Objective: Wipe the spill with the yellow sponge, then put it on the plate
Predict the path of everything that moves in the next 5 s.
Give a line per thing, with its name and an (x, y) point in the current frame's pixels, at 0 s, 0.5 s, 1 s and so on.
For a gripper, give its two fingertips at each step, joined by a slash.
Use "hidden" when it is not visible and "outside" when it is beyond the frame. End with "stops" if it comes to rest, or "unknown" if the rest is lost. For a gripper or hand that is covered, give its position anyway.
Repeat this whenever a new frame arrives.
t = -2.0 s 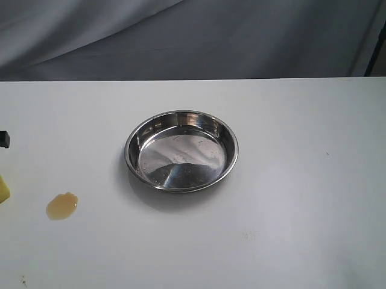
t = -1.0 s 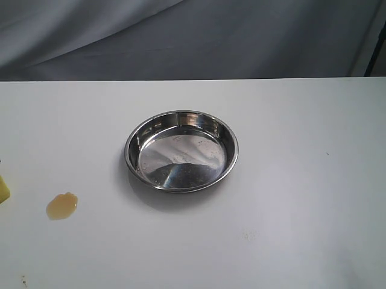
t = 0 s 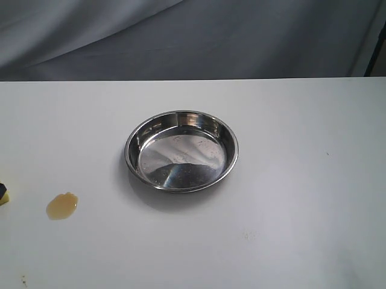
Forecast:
yellow sponge: (2, 194) (6, 192) (51, 192) (64, 198) (53, 203) (48, 209) (53, 215) (59, 220) (33, 215) (55, 206) (104, 221)
robot's left gripper: outside outside (43, 196)/(46, 198) (61, 204)/(64, 206) (55, 216)/(58, 217) (51, 227)/(54, 228) (85, 244)/(87, 246) (104, 262)/(106, 265) (35, 221)/(38, 222) (34, 206)/(37, 207) (107, 242)/(109, 244)

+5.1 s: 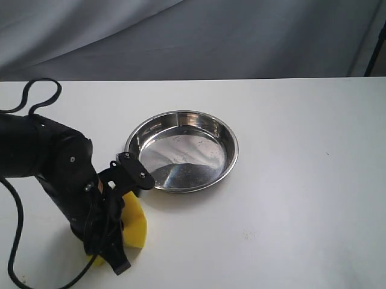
yellow sponge: (115, 226) (57, 211) (52, 217) (81, 238) (62, 238) (4, 213) (69, 214) (101, 222) (41, 217) (71, 224) (148, 254)
robot's left gripper: (114, 248)/(116, 251) (78, 226)/(81, 226) (10, 223)/(13, 223) outside (65, 243)/(68, 243) outside (55, 207)/(57, 207) (120, 264)/(121, 266) (11, 222)/(13, 222) (50, 210)/(52, 210) (144, 277)/(145, 279)

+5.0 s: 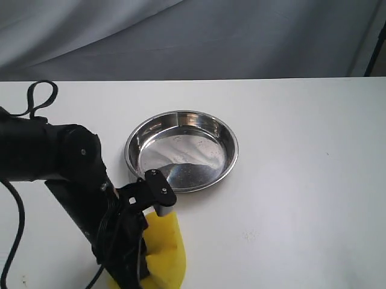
yellow sponge: (148, 254) (37, 202) (37, 206) (41, 210) (29, 211) (76, 223) (124, 216) (136, 120) (166, 121) (170, 139) (172, 150)
robot's left gripper: (144, 277)/(145, 279) (38, 214)/(41, 214) (40, 220)/(42, 220) (108, 262)/(109, 264) outside (76, 226)/(78, 226) (121, 256)/(122, 257) (138, 121)/(140, 122) (173, 129)/(176, 130) (165, 139)/(187, 146) (173, 124)/(176, 124)

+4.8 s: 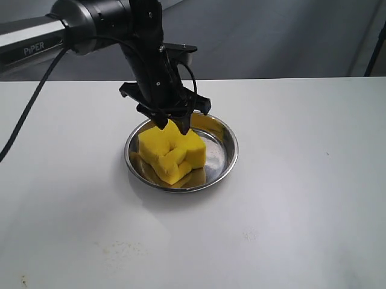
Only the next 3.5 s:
robot's left gripper: (166, 128)/(189, 134) (145, 107)/(145, 107) outside outside outside outside outside outside

